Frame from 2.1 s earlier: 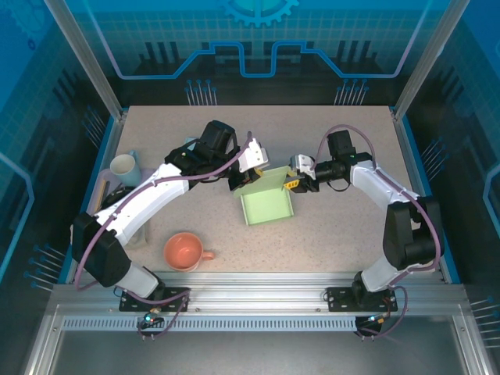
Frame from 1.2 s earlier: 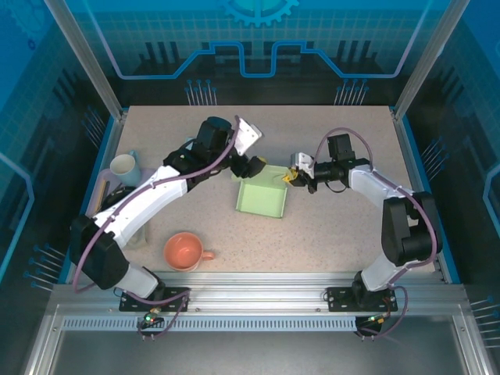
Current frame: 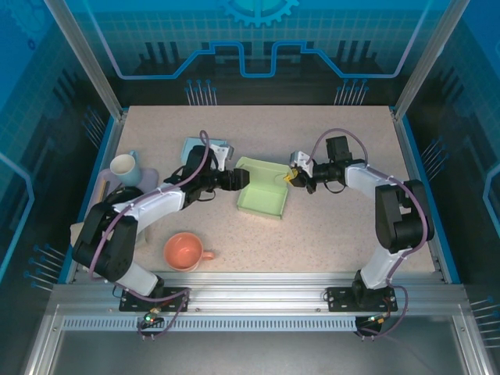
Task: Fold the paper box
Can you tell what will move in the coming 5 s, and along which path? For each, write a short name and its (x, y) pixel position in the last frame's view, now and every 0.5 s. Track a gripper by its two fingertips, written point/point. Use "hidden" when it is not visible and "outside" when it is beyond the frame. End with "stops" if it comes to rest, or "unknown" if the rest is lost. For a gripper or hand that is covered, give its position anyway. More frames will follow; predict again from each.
green paper box: (263, 187) (262, 187) (260, 193) (260, 200) (261, 208) (260, 206) (260, 206) (260, 206) (257, 208) (259, 209) (262, 208)
robot's left gripper: (233, 173)/(249, 176) (245, 171)/(260, 174) (240, 188)/(255, 189) (234, 194)/(249, 195) (234, 194)/(250, 196) (238, 191)/(252, 194) (208, 179)/(232, 170) (226, 173)/(248, 161) (240, 179)/(260, 167) (246, 190)/(265, 180) (240, 203)/(259, 194)
robot's right gripper: (285, 179)/(285, 179) (284, 180)/(284, 180) (283, 187)/(283, 183) (283, 189)/(284, 181) (287, 187)/(291, 178) (305, 162)/(312, 158) (306, 171)/(316, 168) (295, 208)/(302, 206) (282, 209)/(289, 206) (279, 209)/(285, 206) (287, 206)/(295, 203)

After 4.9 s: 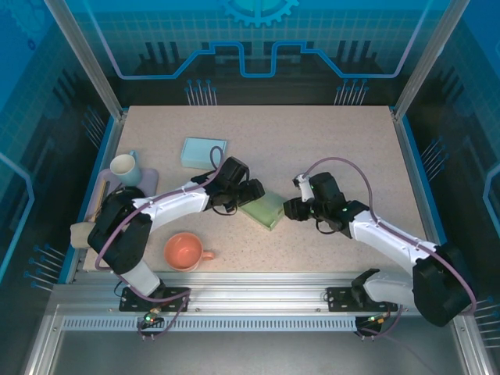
green paper box: (262, 208) (261, 207) (260, 206) (261, 202) (259, 201) (253, 203) (250, 203) (251, 201) (254, 196) stops
robot's left gripper: (241, 203)/(259, 194) (238, 204)/(258, 195) (232, 207)/(254, 198) (223, 206)/(248, 197) (221, 186)/(246, 180) (221, 190)/(246, 185) (220, 195)/(245, 193) (223, 197)/(246, 192) (227, 199)/(249, 190) (228, 201)/(250, 191) (224, 208)/(247, 196)
robot's right gripper: (285, 206)/(294, 203) (287, 200)/(297, 198) (279, 207)/(290, 205) (278, 204)/(289, 201) (274, 196)/(284, 192) (269, 194)/(277, 189) (259, 191)/(265, 184) (267, 184)/(276, 179) (268, 194)/(278, 194) (267, 192)/(277, 193) (265, 190)/(274, 191)

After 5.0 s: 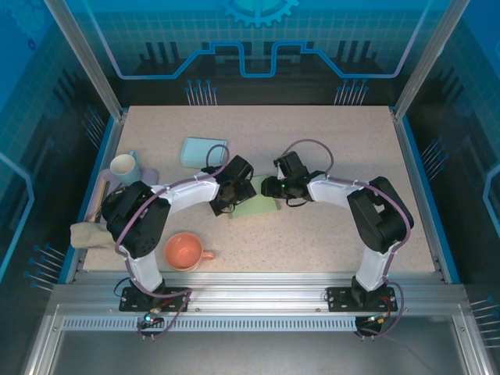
robot's left gripper: (224, 208)/(247, 195) (221, 219)/(243, 203) (226, 217)/(245, 201) (230, 215)/(246, 202) (229, 213)/(245, 200) (229, 211)/(244, 197) stops
robot's right gripper: (265, 190)/(274, 191) (265, 189)/(274, 191) (265, 189)/(274, 190) (265, 189)/(274, 191) (266, 190)/(275, 191) (269, 191)/(279, 192) (269, 188)/(279, 188) (275, 205)/(284, 205) (269, 203)/(278, 204) (266, 206)/(274, 207) (267, 207)/(275, 207)

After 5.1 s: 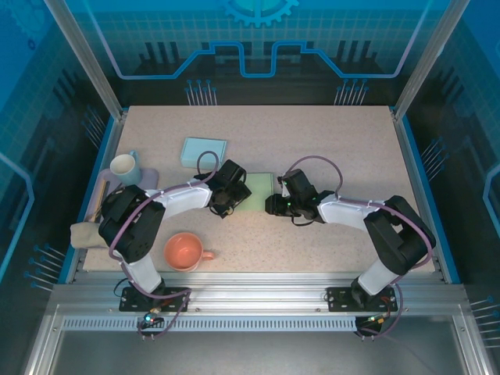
robot's left gripper: (228, 209)/(244, 196) (228, 209)/(244, 196) (228, 208)/(243, 195) (228, 208)/(244, 195) (229, 206)/(244, 194) (229, 206)/(244, 193) (230, 205)/(245, 193) (241, 209)/(259, 198) (234, 205)/(257, 196) (231, 173)/(254, 170) (247, 178)/(266, 175)
robot's right gripper: (267, 206)/(274, 207) (267, 206)/(274, 207) (268, 206)/(275, 206) (267, 205)/(274, 204) (267, 201)/(275, 201) (269, 202)/(276, 204) (270, 203)/(271, 204) (268, 195)/(269, 196) (281, 193)/(282, 194) (278, 190)/(278, 190) (277, 190)/(277, 190)

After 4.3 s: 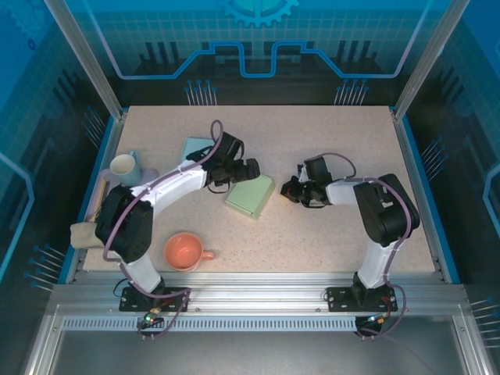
green paper box: (251, 194) (252, 194) (254, 195) (256, 198) (257, 198) (260, 198) (262, 198) (262, 197) (265, 194) (267, 191) (267, 179)
robot's left gripper: (230, 178)/(254, 173) (241, 177)/(261, 176) (250, 179)/(268, 175) (231, 181)/(253, 175) (225, 205)/(246, 199) (240, 208)/(262, 204) (235, 199)/(257, 192) (225, 211)/(246, 203) (239, 217)/(256, 208) (246, 206)/(259, 199) (248, 175)/(261, 169)
robot's right gripper: (281, 193)/(281, 193) (277, 190)/(277, 190) (277, 190)/(277, 190) (285, 193)/(285, 193) (276, 225)/(276, 225) (270, 222)/(270, 222) (266, 223)/(266, 223) (299, 174)/(323, 175) (280, 174)/(293, 170) (274, 185)/(286, 183) (281, 174)/(291, 174)

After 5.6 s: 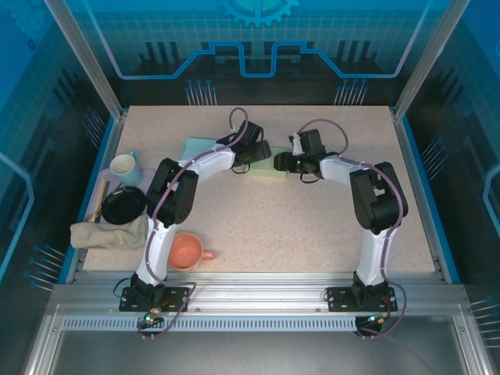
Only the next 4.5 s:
robot's left gripper: (244, 158)/(263, 152) (217, 157)/(243, 152) (165, 175)/(192, 172) (159, 178)/(185, 176) (168, 175)/(193, 177) stops
robot's right gripper: (276, 163)/(289, 164) (297, 161)/(317, 160) (324, 176)/(352, 175) (326, 175)/(354, 173) (321, 174)/(348, 170) stops

